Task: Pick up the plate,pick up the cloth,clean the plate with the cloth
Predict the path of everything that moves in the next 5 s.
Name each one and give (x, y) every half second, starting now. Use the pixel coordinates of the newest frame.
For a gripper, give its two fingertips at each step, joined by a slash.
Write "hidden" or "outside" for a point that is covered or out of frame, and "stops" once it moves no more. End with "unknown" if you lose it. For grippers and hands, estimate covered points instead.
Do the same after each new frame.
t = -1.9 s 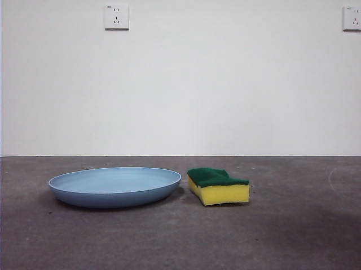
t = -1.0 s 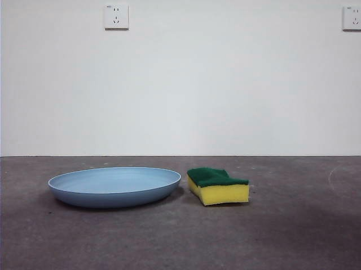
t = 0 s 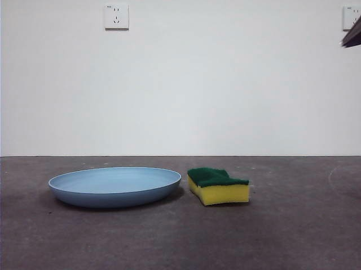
blue plate: (115, 187) (115, 187) (115, 187) (115, 187) (115, 187) (107, 153) (89, 127) (80, 118) (83, 116) (114, 119) (147, 113)
yellow and green sponge: (218, 186) (218, 186) (218, 186) (218, 186) (218, 186) (218, 186) (218, 186) (217, 187) (213, 187) (197, 55) (153, 83)
left gripper: outside (4, 85)/(7, 81) (16, 110)/(50, 91) (45, 162)/(78, 155) (51, 190)/(69, 188) (56, 141)/(64, 141) (43, 108)/(47, 108) (34, 98)/(38, 98) (37, 96)/(41, 96) (66, 101)/(71, 102) (96, 97)/(100, 97)
right gripper: (341, 43)/(344, 47) (322, 67)/(330, 73) (305, 54)/(348, 87) (304, 53)/(349, 87) (303, 53)/(349, 87) (269, 62)/(310, 87) (224, 122)/(260, 129) (200, 183)/(234, 180) (210, 182)/(216, 181) (197, 49)/(203, 51) (151, 77)/(156, 78)

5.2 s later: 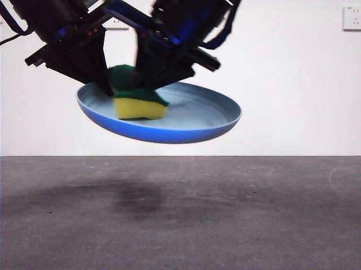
blue plate: (159, 111) (139, 126) (143, 118) (134, 131) (133, 134) (144, 118) (116, 154) (110, 186) stops
yellow and green sponge: (136, 94) (203, 132) (153, 97) (127, 139) (190, 137) (114, 117) (173, 95) (226, 30) (242, 74) (232, 152) (231, 183)
left gripper: (107, 95)/(111, 95) (90, 103)/(94, 103) (92, 103)/(97, 103) (87, 105)/(91, 105) (83, 108)/(88, 108) (99, 97)/(103, 97) (72, 128)/(76, 129) (64, 183)/(72, 183) (48, 148)/(86, 143) (42, 59)/(78, 47) (0, 20)/(5, 8)
right gripper: (134, 88)/(139, 88) (200, 128)/(206, 128) (157, 94)/(163, 94) (129, 132)/(136, 132) (187, 135)/(193, 134) (116, 114)/(122, 114) (170, 90)/(176, 90) (224, 25)/(230, 25) (239, 69)/(245, 69) (230, 148)/(236, 148) (224, 183)/(247, 182)

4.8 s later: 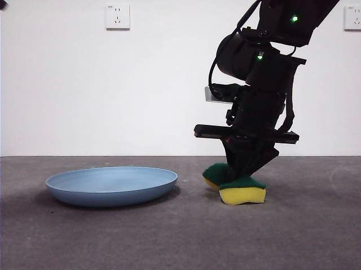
yellow and green sponge: (234, 184) (227, 180) (241, 184) stops
left gripper: (0, 20)/(5, 8) outside (0, 14)/(15, 4) outside outside outside outside outside outside outside outside
right gripper: (232, 181)/(238, 179) (210, 186)/(261, 184) (210, 146)/(259, 148) (238, 54)/(253, 56) (259, 42)/(262, 44) (265, 53)/(268, 56) (266, 53)/(269, 56) (265, 53)/(268, 56) (266, 53)/(268, 56) (275, 42)/(278, 46) outside

